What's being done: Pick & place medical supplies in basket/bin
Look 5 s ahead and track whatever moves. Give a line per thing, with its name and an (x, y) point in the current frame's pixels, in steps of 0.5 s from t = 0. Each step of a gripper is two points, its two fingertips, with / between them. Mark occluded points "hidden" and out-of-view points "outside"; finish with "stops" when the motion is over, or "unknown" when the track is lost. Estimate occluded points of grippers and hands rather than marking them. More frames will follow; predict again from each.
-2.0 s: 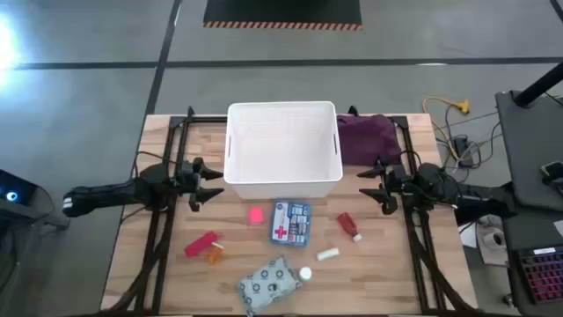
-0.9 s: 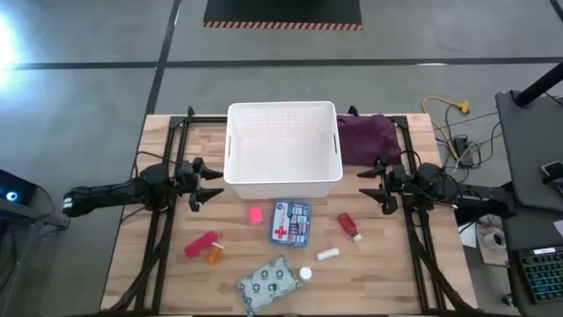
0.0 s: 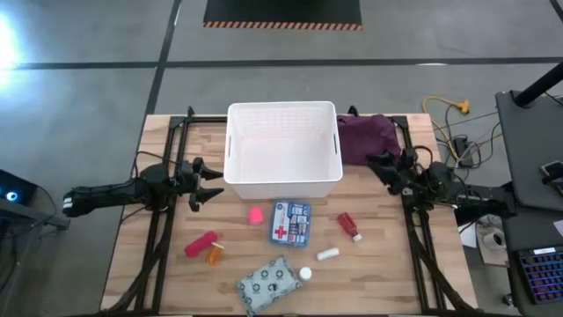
red bottle with white cap: (349, 226) (349, 226) (349, 226) (349, 226) (349, 226) (349, 226) (340, 213) (326, 192) (309, 151) (295, 163) (293, 168)
robot's left gripper: (225, 177)/(225, 190) (225, 178)/(221, 181) (224, 189)/(218, 193) (224, 189)/(219, 193) (224, 190)/(220, 194) (224, 190)/(220, 194) (224, 190)/(220, 194) (224, 190)/(220, 194) (224, 189)/(220, 194) (224, 189)/(220, 193) (220, 178)/(215, 181)
robot's right gripper: (367, 163)/(364, 156) (398, 149)/(387, 144) (355, 214)/(360, 213) (369, 213)/(378, 208) (353, 227)/(364, 218) (344, 231)/(356, 220) (341, 224)/(348, 219) (321, 209)/(326, 204) (300, 149)/(307, 144) (301, 145)/(317, 134) (320, 156)/(336, 140)

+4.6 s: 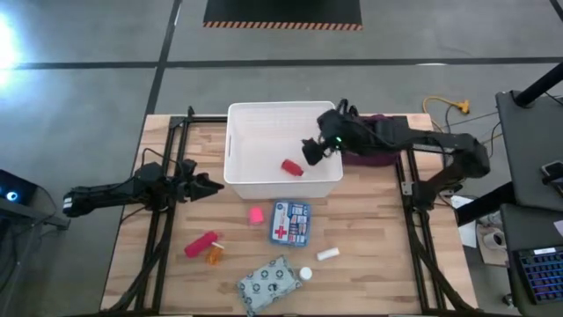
crimson bandage roll: (201, 244) (201, 244) (201, 244) (200, 243) (200, 241) (200, 239) (204, 199) (209, 149) (245, 145) (254, 150) (254, 155)
robot's left gripper: (225, 188)/(220, 192) (219, 180)/(216, 183) (208, 217)/(209, 226) (190, 229)/(195, 241) (196, 244)/(201, 258) (196, 240)/(199, 248) (207, 220)/(208, 222) (212, 147)/(214, 149) (254, 148)/(255, 150) (235, 136)/(244, 148) (200, 199)/(209, 211)
robot's right gripper: (303, 143)/(319, 130) (328, 163)/(344, 147) (348, 189)/(362, 172) (354, 192)/(369, 178) (354, 192)/(370, 178) (352, 194)/(367, 180) (345, 186)/(361, 173) (348, 177)/(364, 165) (348, 176)/(364, 164) stops

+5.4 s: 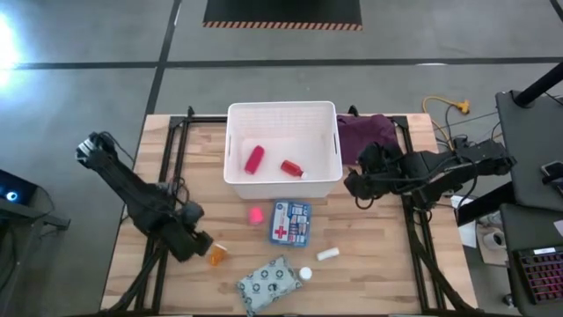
orange pill bottle: (217, 254) (217, 254) hidden hidden (229, 190) (250, 146) (269, 156) stops
robot's left gripper: (194, 235)/(207, 244) (207, 251)/(221, 258) (213, 254)/(226, 261) (215, 250)/(223, 254) (225, 175)/(232, 179) (259, 130)/(265, 135) (262, 135)/(271, 144) (243, 139)/(251, 156) (216, 166)/(224, 179) (216, 171)/(224, 184) (216, 172)/(224, 184)
robot's right gripper: (349, 167)/(366, 154) (350, 169)/(365, 153) (351, 171)/(365, 154) (351, 171)/(365, 155) (352, 169)/(366, 154) (351, 169)/(366, 154) (351, 169)/(367, 155) (355, 206)/(361, 186) (336, 261)/(336, 241) (327, 265)/(326, 246) (331, 260)/(331, 244)

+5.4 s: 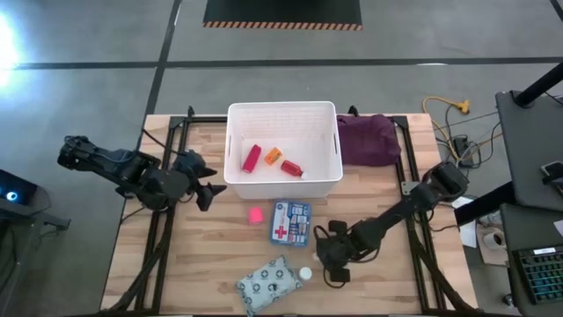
white gauze roll: (324, 255) (317, 175) (305, 142) (311, 158) stops
bright pink tape roll: (256, 215) (256, 215) (256, 215) (256, 215) (256, 215) (256, 214) (256, 211) (258, 209) (255, 204) (248, 175) (257, 162)
robot's left gripper: (218, 173)/(226, 185) (218, 173)/(226, 186) (218, 182)/(226, 195) (228, 210)/(233, 225) (245, 217)/(251, 232) (249, 212)/(260, 225) (245, 208)/(252, 214) (252, 208)/(253, 208) (251, 209)/(251, 210) (223, 145)/(224, 145) (235, 133)/(244, 139)
robot's right gripper: (328, 257)/(328, 252) (317, 179)/(319, 177) (302, 141)/(310, 135) (310, 160)/(319, 141) (328, 163)/(339, 145) (337, 157)/(349, 141) (348, 156)/(360, 141) (346, 155)/(358, 142) (346, 154)/(358, 141) (346, 152)/(357, 140) (336, 165)/(347, 151)

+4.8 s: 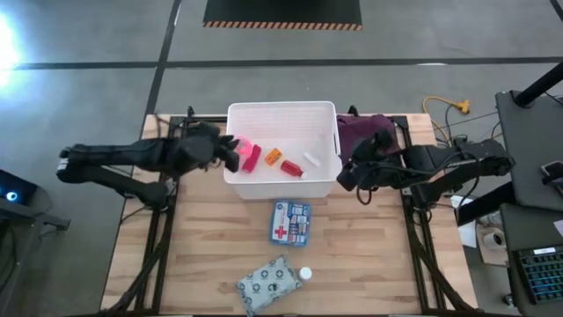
bright pink tape roll: (242, 148) (284, 173) (306, 179) stops
white pill bottle: (304, 274) (304, 274) (304, 274) (304, 274) (304, 274) (306, 261) (312, 229) (317, 196) hidden hidden hidden
robot's left gripper: (234, 137)/(238, 139) (234, 153)/(239, 165) (225, 194)/(226, 207) (222, 195)/(224, 207) (223, 194)/(226, 205) (224, 191)/(227, 202) (223, 190)/(227, 201) (223, 191)/(226, 203) (220, 198)/(223, 211) (225, 201)/(229, 214) (227, 203)/(231, 215)
robot's right gripper: (340, 155)/(351, 143) (337, 218)/(341, 199) (315, 283)/(321, 263) (306, 287)/(311, 265) (303, 283)/(308, 262) (301, 276)/(307, 257) (299, 272)/(302, 261) (306, 236)/(312, 229) (298, 139)/(306, 135) (286, 143)/(296, 135) (285, 149)/(297, 134)

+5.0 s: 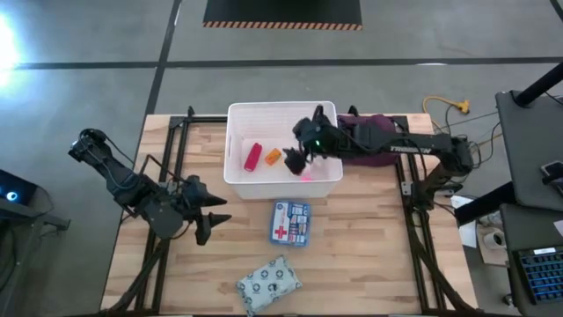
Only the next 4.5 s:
robot's left gripper: (227, 203)/(231, 215) (228, 204)/(232, 216) (240, 217)/(240, 218) (244, 220)/(244, 220) (245, 226)/(245, 226) (256, 229)/(256, 229) (261, 232)/(261, 232) (261, 230)/(261, 230) stops
robot's right gripper: (285, 149)/(297, 134) (308, 198)/(318, 180) (315, 221)/(319, 217) (303, 232)/(303, 232) (297, 238)/(297, 238) (278, 242)/(278, 242) (303, 230)/(303, 230) (303, 231)/(303, 231) (312, 225)/(313, 225) (321, 226)/(321, 226)

